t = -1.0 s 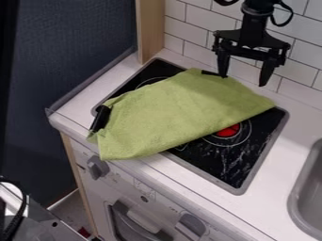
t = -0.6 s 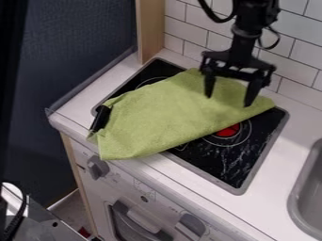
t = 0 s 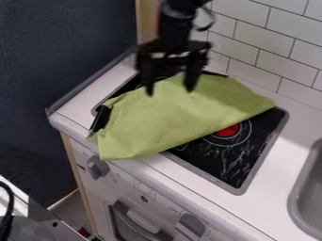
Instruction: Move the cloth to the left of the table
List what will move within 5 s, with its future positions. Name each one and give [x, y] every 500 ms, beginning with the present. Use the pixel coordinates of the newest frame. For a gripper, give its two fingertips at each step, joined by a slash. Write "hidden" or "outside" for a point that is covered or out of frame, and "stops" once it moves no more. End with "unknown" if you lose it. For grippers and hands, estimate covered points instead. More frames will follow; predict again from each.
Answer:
green cloth: [177, 112] [177, 112] [177, 112] [177, 112] [179, 111] [190, 104] [209, 100] [217, 99] [217, 102] stops
black robot gripper: [149, 96]/[189, 92] [101, 131]/[140, 117] [93, 148]/[129, 134] [95, 150]/[120, 139] [106, 132]/[115, 128] [161, 89]/[171, 87] [233, 78]/[241, 80] [273, 91]/[285, 93] [272, 84]/[303, 87] [276, 61]/[312, 68] [240, 64]/[282, 75]

